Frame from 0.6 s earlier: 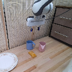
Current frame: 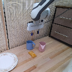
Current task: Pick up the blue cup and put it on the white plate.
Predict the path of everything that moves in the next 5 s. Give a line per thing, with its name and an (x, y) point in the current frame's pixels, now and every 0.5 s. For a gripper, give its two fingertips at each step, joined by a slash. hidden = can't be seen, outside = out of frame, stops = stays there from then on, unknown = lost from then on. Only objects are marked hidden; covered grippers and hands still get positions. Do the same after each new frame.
blue cup: (30, 45) (30, 45) (30, 45) (30, 45) (30, 45) (30, 44) (29, 39) (23, 39) (16, 42) (10, 49) (6, 57)
gripper: (38, 33)/(32, 35) (36, 37)/(31, 39) (35, 40)/(30, 42) (35, 43)/(30, 45) (34, 44)/(30, 45) (33, 44)/(32, 44) (32, 38)/(32, 38) (27, 36)/(27, 36) (19, 39)/(18, 39) (11, 49)/(10, 49) (7, 57)/(7, 57)

